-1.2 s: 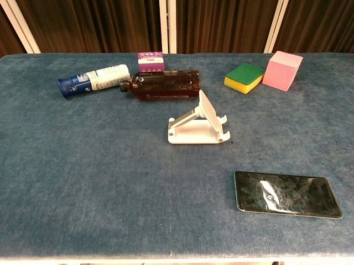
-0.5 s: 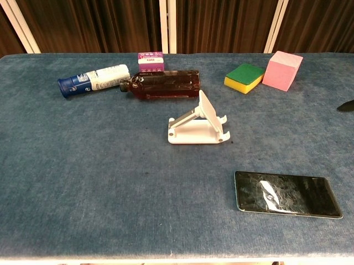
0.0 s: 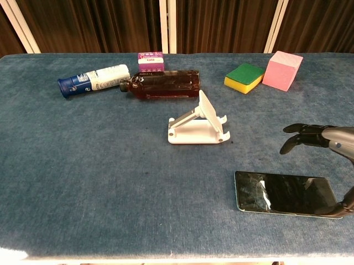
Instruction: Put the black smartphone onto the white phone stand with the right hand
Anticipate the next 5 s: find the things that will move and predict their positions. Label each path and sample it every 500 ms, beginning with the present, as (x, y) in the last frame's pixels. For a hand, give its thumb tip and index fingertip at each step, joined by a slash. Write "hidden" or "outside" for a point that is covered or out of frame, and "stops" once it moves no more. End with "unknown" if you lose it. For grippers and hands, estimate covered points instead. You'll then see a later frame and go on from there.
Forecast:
black smartphone: (286, 194) (286, 194) (282, 190) (273, 174) (265, 151) (243, 95) (215, 78) (204, 84) (202, 89) (201, 92) (203, 96)
right robot hand: (315, 213)/(281, 153) (278, 217)/(252, 166) (267, 211)/(248, 166) (259, 194)/(242, 149) (252, 171)/(235, 126) (234, 112)/(217, 66) (208, 90)/(196, 48) (197, 91)/(188, 52) (194, 96)/(186, 58) (191, 99)/(184, 62) (191, 103)/(184, 61)

